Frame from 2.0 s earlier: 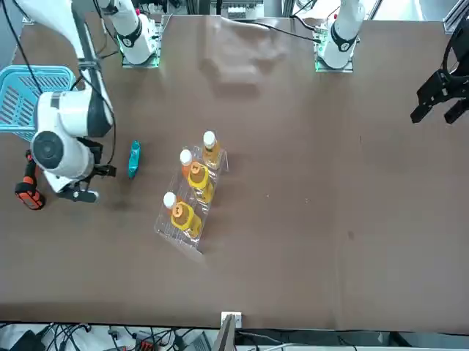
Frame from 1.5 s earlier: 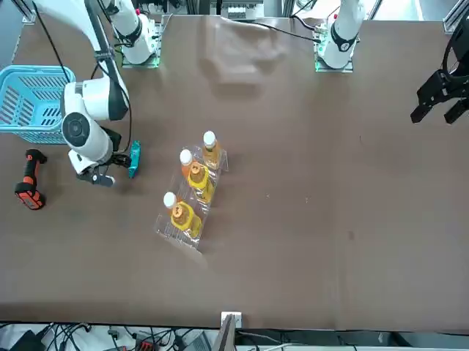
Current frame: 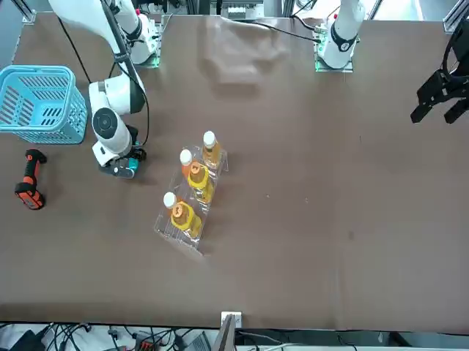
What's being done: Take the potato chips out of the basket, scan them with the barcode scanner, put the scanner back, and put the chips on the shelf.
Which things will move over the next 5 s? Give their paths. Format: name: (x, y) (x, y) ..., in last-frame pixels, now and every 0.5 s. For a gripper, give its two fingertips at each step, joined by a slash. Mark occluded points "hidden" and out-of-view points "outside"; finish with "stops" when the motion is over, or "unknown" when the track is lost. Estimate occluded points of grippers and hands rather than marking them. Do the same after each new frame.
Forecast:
teal snack packet: (134, 159) (134, 159) (134, 159) (134, 159) (134, 159) (134, 159) (140, 163) (149, 168) (158, 171) (167, 172) (174, 173)
left gripper: (144, 159)/(145, 152) (145, 159)/(146, 152) (145, 159)/(146, 152) (145, 159)/(145, 153) (144, 159)/(145, 153) (144, 159)/(144, 154) (150, 162)/(151, 156) (159, 166)/(160, 160) (166, 169)/(168, 163) (174, 169)/(175, 163) (180, 169)/(182, 162)

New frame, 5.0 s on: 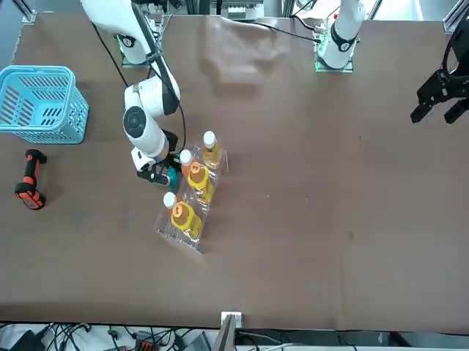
teal snack packet: (174, 173) (174, 173) (177, 179) stops
left gripper: (180, 169)/(182, 162) (180, 169)/(182, 162) (180, 170)/(182, 160) (180, 170)/(182, 160) (163, 173)/(164, 165) (132, 175)/(129, 166) (96, 161)/(91, 150) (60, 138)/(53, 124) (52, 126)/(44, 110) (44, 114)/(35, 96) (42, 111)/(33, 93)

